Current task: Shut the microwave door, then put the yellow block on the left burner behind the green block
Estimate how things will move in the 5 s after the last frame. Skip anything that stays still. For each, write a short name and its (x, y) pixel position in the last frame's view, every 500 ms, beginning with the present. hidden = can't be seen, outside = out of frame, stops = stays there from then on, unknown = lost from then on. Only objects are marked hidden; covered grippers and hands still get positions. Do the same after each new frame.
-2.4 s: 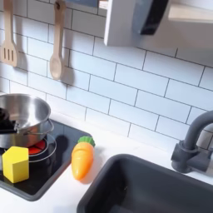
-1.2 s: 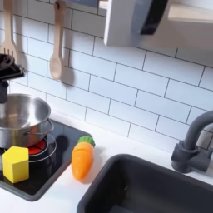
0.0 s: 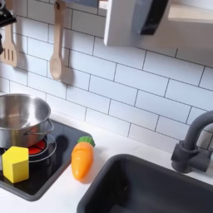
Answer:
gripper: outside outside outside (6, 1) outside outside outside outside outside outside outside

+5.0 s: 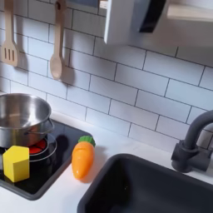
gripper: outside outside (36, 23) outside outside outside outside outside outside outside outside

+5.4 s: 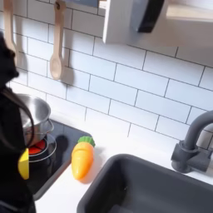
white microwave door: (158, 21) (158, 21) (158, 21) (158, 21) (158, 21) (158, 21) (158, 20) (158, 18) (160, 14) (162, 9) (164, 8)
gripper: outside outside outside outside outside (140, 189) (138, 174) (139, 171) (152, 143) (157, 130) (155, 130)

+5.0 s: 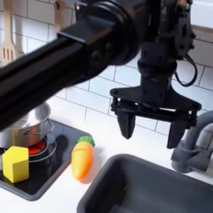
white microwave door: (164, 8) (165, 7) stops
gripper: (155, 130) (148, 120) (148, 102) (142, 103) (112, 95) (80, 104) (42, 126) (13, 164) (10, 169) (6, 165) (8, 151)

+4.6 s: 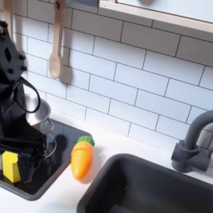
gripper: (6, 162) (8, 149) (8, 149) (6, 150) (4, 151) (3, 153) (5, 157) (8, 160) (11, 161) (12, 158) (11, 154)

